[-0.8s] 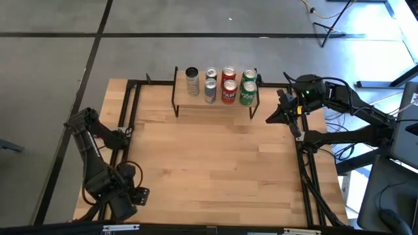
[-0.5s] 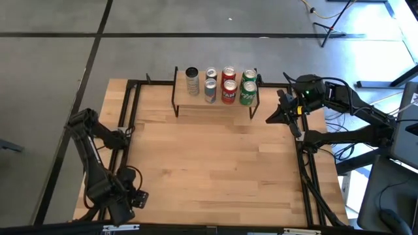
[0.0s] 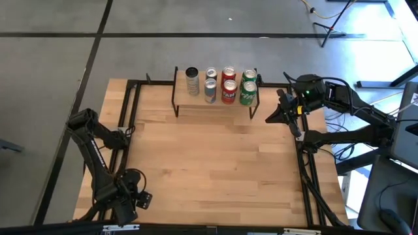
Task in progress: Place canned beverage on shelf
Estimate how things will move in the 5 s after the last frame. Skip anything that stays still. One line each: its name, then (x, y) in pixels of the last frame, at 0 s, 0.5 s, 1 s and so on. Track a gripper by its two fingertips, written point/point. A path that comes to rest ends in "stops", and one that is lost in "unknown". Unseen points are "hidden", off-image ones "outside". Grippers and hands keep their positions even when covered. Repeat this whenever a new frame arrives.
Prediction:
silver can with black lid: hidden (153, 191) (185, 155) (208, 130) (211, 120) (203, 108) (196, 96) (193, 90) stops
robot's left gripper: (128, 193)/(143, 198) (146, 187)/(155, 191) (180, 151)/(186, 159) (198, 124)/(204, 133) (202, 114)/(208, 122) (206, 99)/(211, 107) (199, 92)/(203, 101) (193, 85)/(196, 94) (194, 79)/(196, 88) stops
robot's right gripper: (266, 122)/(266, 121) (262, 120)/(262, 120) (245, 111)/(245, 111) (228, 121)/(228, 120) (225, 122)/(225, 122) (219, 117)/(219, 117) (219, 103)/(219, 103) (231, 97)/(231, 97) (231, 97)/(231, 96) (232, 93)/(232, 93) (232, 93)/(232, 93)

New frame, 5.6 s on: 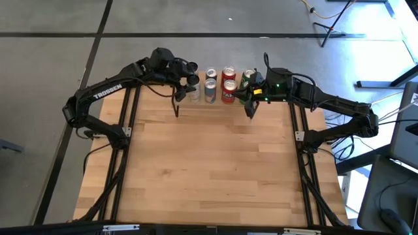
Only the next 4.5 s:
robot's left gripper: (193, 77)/(196, 89) (186, 64)/(190, 76) (190, 98)/(190, 100) (173, 114)/(173, 115) (172, 125)/(172, 126) (171, 133)/(171, 134) (171, 139)/(171, 139) stops
robot's right gripper: (232, 93)/(232, 93) (231, 92)/(231, 92) (236, 102)/(236, 101) (257, 112)/(257, 112) (262, 121)/(262, 120) (263, 122)/(263, 122) (262, 125)/(262, 125) stops

